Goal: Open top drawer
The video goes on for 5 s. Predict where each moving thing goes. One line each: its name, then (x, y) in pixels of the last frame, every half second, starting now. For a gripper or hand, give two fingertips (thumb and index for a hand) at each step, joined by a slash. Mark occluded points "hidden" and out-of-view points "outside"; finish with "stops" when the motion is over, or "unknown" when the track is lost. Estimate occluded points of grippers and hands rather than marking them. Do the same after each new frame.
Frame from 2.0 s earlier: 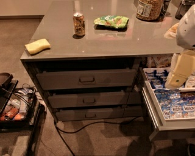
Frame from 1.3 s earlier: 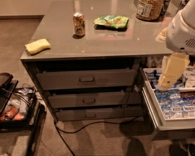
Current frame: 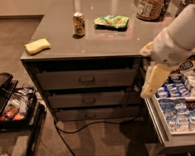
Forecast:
gray snack drawer: (175, 107) (177, 114) stops
white tray of Welch's fruit snacks: (181, 117) (184, 129) (184, 129) (184, 129) (184, 129) (185, 125) (190, 113) hidden hidden hidden hidden
white tray of blue snack bars: (173, 87) (175, 96) (175, 96) (175, 96) (175, 96) (175, 96) (175, 97) (175, 97) (175, 97) (175, 99) hidden
robot gripper with yellow fingers: (144, 97)/(140, 53) (136, 108)/(135, 69) (130, 108)/(131, 73) (129, 108)/(129, 73) (124, 107)/(124, 73) (120, 107)/(121, 72) (109, 106)/(111, 71) (100, 105)/(104, 72) (90, 104)/(97, 73) (91, 104)/(98, 74) (90, 102)/(97, 75)
human hand: outside outside (188, 147)/(183, 142) (188, 150)/(178, 149) (185, 151)/(178, 147) (182, 154)/(178, 147) outside outside outside (193, 114)/(190, 116) outside

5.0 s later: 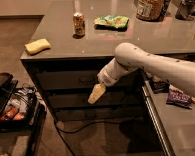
gray snack drawer: (177, 114) (177, 114) (177, 114) (177, 114) (177, 114) (177, 114) (177, 114) (177, 114) (177, 113) (176, 110) (175, 106)
robot gripper with yellow fingers: (90, 102)/(97, 75) (88, 102)/(97, 74) (88, 103)/(98, 72) (86, 102)/(96, 73) (80, 101)/(91, 76) (80, 100)/(91, 75) (79, 97)/(90, 72) (79, 95)/(91, 70) (79, 92)/(91, 67) (80, 92)/(91, 68) (80, 91)/(91, 67)

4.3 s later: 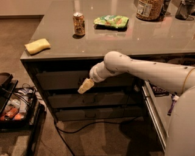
gray snack drawer: (177, 111) (176, 107) (174, 103) (173, 99) (172, 94) (170, 89) (167, 83) (165, 78) (164, 76) stops
gray cutlery drawer: (157, 95) (157, 95) (157, 95) (157, 95) (157, 95) (157, 95) (157, 95) (157, 95) (158, 97) (158, 99) (161, 106)
robot gripper with yellow fingers: (80, 92)/(91, 68) (80, 91)/(91, 67) (80, 90)/(91, 67) (82, 87)/(90, 69) (85, 81)/(89, 73) (86, 78)/(88, 75) (86, 78)/(88, 75) (86, 77)/(88, 74) (85, 79)/(89, 73) (84, 81)/(89, 71) (81, 87)/(91, 67)

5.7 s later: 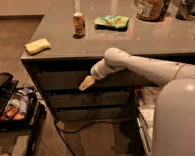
gray drawer with metal handle: (86, 79) (86, 79) (86, 79) (86, 79) (86, 79) (86, 80) (86, 81) (86, 81) (86, 82) stops
robot gripper with yellow fingers: (81, 89)/(92, 66) (80, 89)/(92, 66) (80, 89)/(92, 66) (80, 89)/(92, 66) (81, 87)/(92, 67) (84, 82)/(90, 71) (86, 79)/(88, 75) (85, 79)/(87, 75) (84, 80)/(87, 76) (84, 80)/(87, 76) (81, 84)/(88, 72)

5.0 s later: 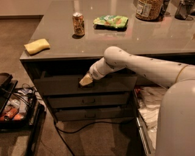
robot gripper with yellow fingers: (81, 84)/(88, 72) (78, 90)/(90, 67) (77, 88)/(89, 65) (78, 88)/(90, 65) (78, 88)/(90, 65) (77, 88)/(88, 66) (77, 86)/(86, 68) (77, 84)/(82, 73) (78, 81)/(81, 74) (80, 78)/(81, 74) (80, 78)/(82, 74)

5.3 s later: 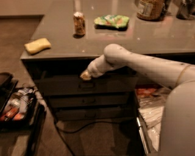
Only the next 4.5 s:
gray drawer with metal handle: (86, 83) (86, 85) (86, 86) (86, 87) (86, 88) (86, 90) (86, 95) (86, 98) stops
clear bag of white plastic cutlery: (154, 114) (154, 114) (154, 114) (154, 114) (154, 114) (154, 114) (154, 114) (154, 114) (154, 114) (175, 117)
robot gripper with yellow fingers: (81, 77)/(82, 74) (79, 80)/(81, 77) (78, 82)/(80, 78) (77, 84)/(80, 79) (76, 86)/(80, 79) (74, 90)/(82, 78) (73, 92)/(80, 82) (74, 93)/(78, 87) (72, 99)/(81, 82) (71, 101)/(83, 79)
human hand: outside outside outside outside outside outside outside outside (169, 112)/(162, 107) (177, 103)/(172, 103)

